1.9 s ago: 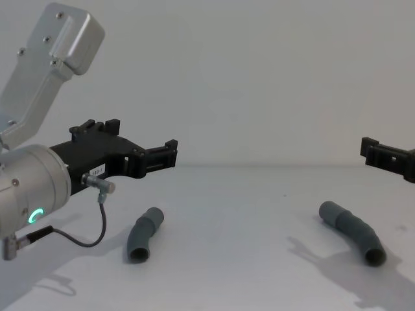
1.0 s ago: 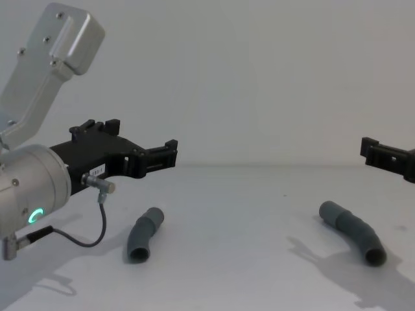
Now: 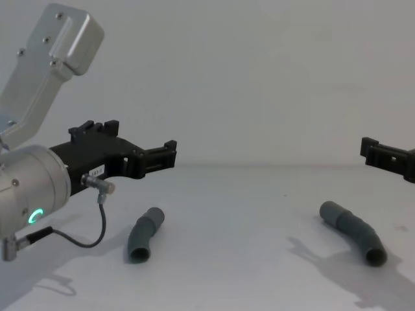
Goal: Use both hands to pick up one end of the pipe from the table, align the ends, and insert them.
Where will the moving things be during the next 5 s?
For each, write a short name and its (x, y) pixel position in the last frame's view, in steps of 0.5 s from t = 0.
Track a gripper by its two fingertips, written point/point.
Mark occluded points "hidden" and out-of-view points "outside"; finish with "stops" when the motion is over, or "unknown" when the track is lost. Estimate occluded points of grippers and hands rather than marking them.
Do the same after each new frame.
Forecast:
robot's left gripper: (120, 124)/(174, 145) (109, 142)/(165, 158) (100, 169)/(156, 183) (104, 193)/(158, 205) (114, 200)/(165, 212) (123, 208)/(173, 221) (128, 215)/(177, 228) (139, 219)/(170, 227) (144, 221)/(162, 225) stops
robot's right gripper: (361, 142)/outside (361, 142)/outside (361, 142)/outside (361, 142)/outside (361, 142)/outside (361, 142)/outside (361, 142)/outside (361, 142)/outside (361, 142)/outside (361, 143)/outside (342, 155)/(399, 142)

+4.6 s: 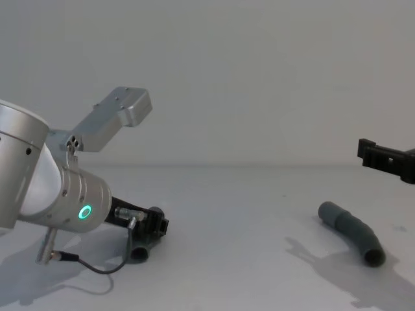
robot's right gripper: (358, 144)/outside (336, 157)/(394, 144) (328, 168)/(385, 156) (330, 183)/(387, 170) (328, 195)/(384, 182) (327, 208)/(381, 193) (331, 217)/(384, 202) (332, 227)/(386, 212) (329, 229)/(379, 218) (340, 226)/(365, 221) (347, 225)/(359, 222)

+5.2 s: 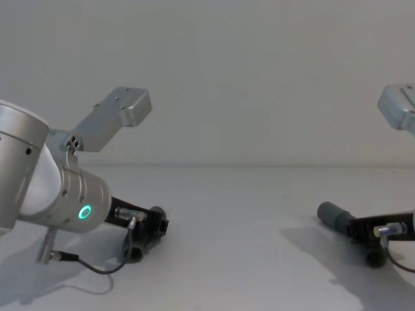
gray hose with white connector: (145, 233) (146, 220) (154, 181) (163, 142) (166, 115) (167, 106) (170, 107) (173, 96) (168, 94) (163, 96) (157, 97)
gray hose with wide socket: (355, 231) (347, 213) (334, 179) (328, 161) (328, 156) (335, 149) (346, 133) (351, 131) (351, 127) (351, 122) (351, 117)
robot's left gripper: (144, 222)/(162, 226) (150, 209)/(167, 215) (164, 171)/(178, 180) (179, 130)/(191, 140) (186, 101)/(195, 113) (189, 95)/(196, 107) (197, 101)/(201, 111) (201, 93)/(202, 102) (204, 83)/(203, 91) (201, 90)/(201, 98) (186, 98)/(186, 108)
robot's right gripper: (347, 225)/(359, 223) (339, 206)/(350, 204) (327, 174)/(337, 171) (321, 153)/(330, 150) (323, 151)/(329, 146) (336, 145)/(338, 139) (351, 128)/(352, 121) (357, 126)/(356, 118) (355, 127)/(354, 119) (351, 116)/(351, 108) (354, 113)/(354, 104)

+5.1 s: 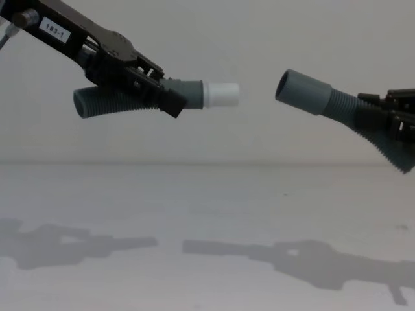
gray hose with white connector: (156, 98) (153, 97) (153, 95) (159, 89) (166, 84) (172, 83) (173, 84) (175, 84) (177, 86) (180, 89) (181, 90)
gray hose with wide socket: (351, 116) (352, 116) (352, 116) (352, 116) (352, 116) (350, 118) (347, 121) (344, 123) (340, 123) (337, 120) (335, 121)
robot's left gripper: (184, 98)/(184, 108) (179, 97)/(179, 108) (182, 97)/(180, 108) (187, 93)/(184, 103) (195, 88)/(191, 98) (201, 87)/(197, 97) (201, 88)/(197, 97) (202, 89)/(198, 98) (205, 90)/(201, 100) (206, 94)/(201, 103) (206, 95)/(202, 104)
robot's right gripper: (355, 112)/(355, 104) (356, 112)/(356, 104) (356, 113)/(356, 104) (357, 112)/(356, 104) (357, 112)/(356, 104) (355, 115)/(355, 106) (350, 119)/(350, 111) (347, 122)/(347, 113) (344, 118)/(344, 110) (340, 116)/(340, 108) (338, 118)/(338, 110)

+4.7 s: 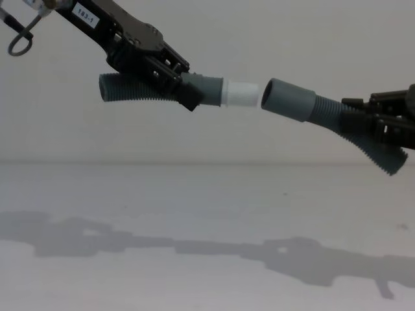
gray hose with wide socket: (337, 121) (335, 121) (334, 122) (332, 122) (330, 123) stops
robot's left gripper: (205, 94)/(201, 103) (207, 96)/(203, 105) (209, 97)/(204, 106) (206, 96)/(201, 105) (203, 97)/(198, 105) (206, 98)/(201, 107) (208, 101)/(204, 110) (212, 99)/(208, 108) (215, 95)/(211, 104) (219, 93)/(215, 101) (219, 93)/(215, 101)
robot's right gripper: (340, 117)/(339, 109) (338, 118)/(337, 110) (336, 118)/(336, 110) (337, 122)/(337, 114) (336, 125)/(335, 117) (331, 120)/(331, 112) (330, 116)/(330, 108) stops

